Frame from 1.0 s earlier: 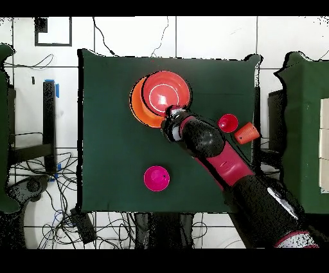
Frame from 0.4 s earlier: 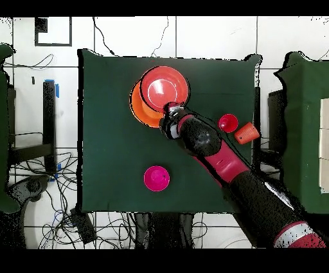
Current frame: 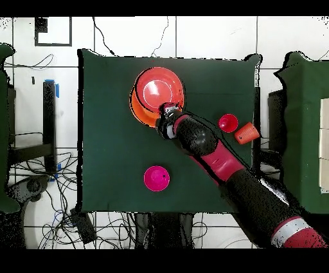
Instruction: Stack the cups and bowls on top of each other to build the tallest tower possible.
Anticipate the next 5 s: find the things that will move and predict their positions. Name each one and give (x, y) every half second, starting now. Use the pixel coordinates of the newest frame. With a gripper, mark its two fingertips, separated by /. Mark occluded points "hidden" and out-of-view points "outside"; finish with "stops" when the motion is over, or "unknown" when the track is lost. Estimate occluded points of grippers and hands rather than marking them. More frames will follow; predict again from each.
red bowl: (160, 90) (153, 92) (155, 94) (158, 94) (160, 97) (158, 100) stops
gripper: (159, 109)/(159, 109) (152, 106)/(154, 112) (152, 104)/(154, 113) (160, 101)/(163, 111) (179, 101)/(181, 111) (185, 101)/(187, 112) (188, 105)/(190, 115) (191, 108)/(193, 119) (195, 121)/(198, 132) (205, 132)/(207, 144) (219, 142)/(219, 154)

